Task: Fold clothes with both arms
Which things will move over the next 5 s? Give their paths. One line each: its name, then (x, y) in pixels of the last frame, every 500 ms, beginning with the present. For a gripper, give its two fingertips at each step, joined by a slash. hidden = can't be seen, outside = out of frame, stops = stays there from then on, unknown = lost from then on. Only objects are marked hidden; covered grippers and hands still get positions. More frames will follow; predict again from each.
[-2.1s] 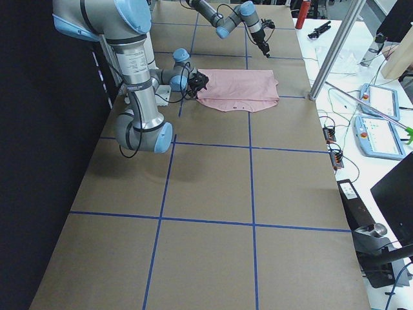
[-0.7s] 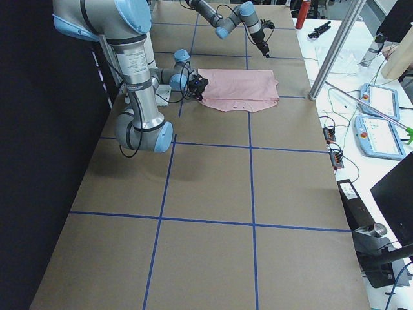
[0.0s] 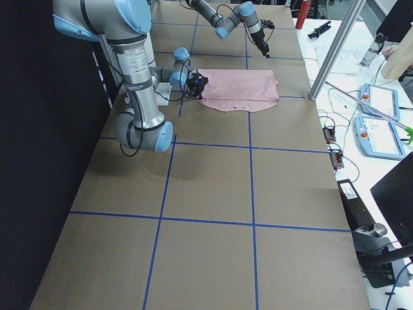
robot's left gripper: (265, 57)/(268, 59) (265, 57)/(268, 59) (265, 57)/(268, 59) (264, 58)/(268, 59) (264, 58)/(268, 59) (264, 57)/(268, 59) (264, 57)/(268, 59) (264, 57)/(267, 59) (264, 57)/(267, 59) (261, 58)/(264, 59) (233, 60)/(237, 61)

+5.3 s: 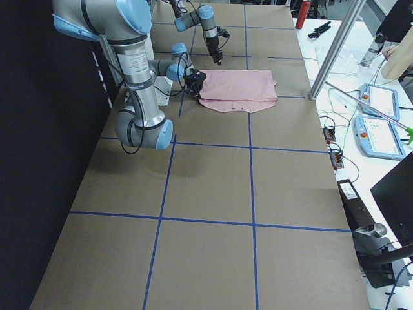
robot's left gripper: (215, 64)/(219, 66) (201, 67)/(205, 70) (196, 69)/(200, 73) (196, 70)/(198, 73) (197, 72)/(197, 72) (194, 64)/(194, 64) (200, 56)/(200, 56) (227, 55)/(227, 55) (245, 61)/(245, 61) (252, 64)/(252, 64) (264, 64)/(266, 66)
robot's right gripper: (200, 98)/(200, 98) (199, 97)/(199, 97) (200, 97)/(200, 97) (200, 97)/(200, 97) (200, 97)/(200, 97) (195, 95)/(195, 95) (197, 89)/(197, 89) (227, 86)/(227, 86) (250, 88)/(250, 88) (258, 91)/(258, 91) (271, 101)/(268, 104)

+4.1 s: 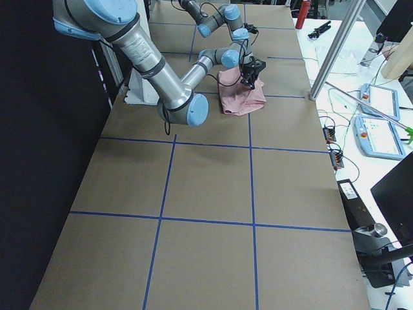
robot's left gripper: (248, 62)/(248, 62) (253, 65)/(253, 65) (267, 62)/(270, 64) (267, 53)/(269, 56) (265, 26)/(264, 30) outside/(256, 3) outside outside stops
robot's right gripper: (253, 89)/(253, 89) (259, 93)/(259, 93) (275, 101)/(271, 106) (285, 111)/(280, 123) (293, 145)/(294, 161) (285, 166)/(291, 185) (260, 179)/(264, 199) (255, 181)/(258, 202) (250, 184)/(253, 205) stops

